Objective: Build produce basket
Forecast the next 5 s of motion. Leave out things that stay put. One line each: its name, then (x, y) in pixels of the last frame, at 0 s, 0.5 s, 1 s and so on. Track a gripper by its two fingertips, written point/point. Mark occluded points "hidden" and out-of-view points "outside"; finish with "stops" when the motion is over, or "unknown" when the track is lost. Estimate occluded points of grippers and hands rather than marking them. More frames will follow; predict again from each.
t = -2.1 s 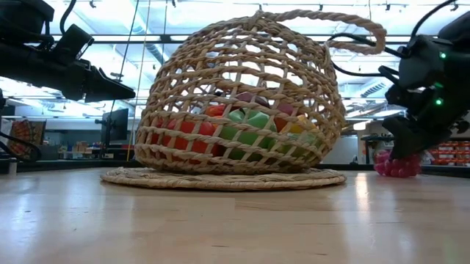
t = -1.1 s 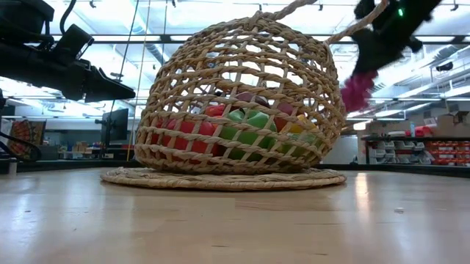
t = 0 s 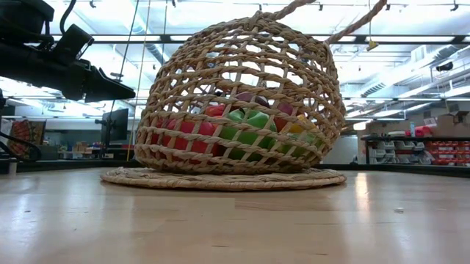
purple grape bunch: hidden (261, 1) (239, 82) (252, 95) (258, 107) stops
robot's right gripper: outside outside (250, 49)/(245, 42) (254, 48)/(250, 44) outside outside (370, 4)/(345, 36) (366, 34)/(345, 59) (382, 26)/(355, 52) (374, 31)/(352, 56) (374, 31)/(352, 56)

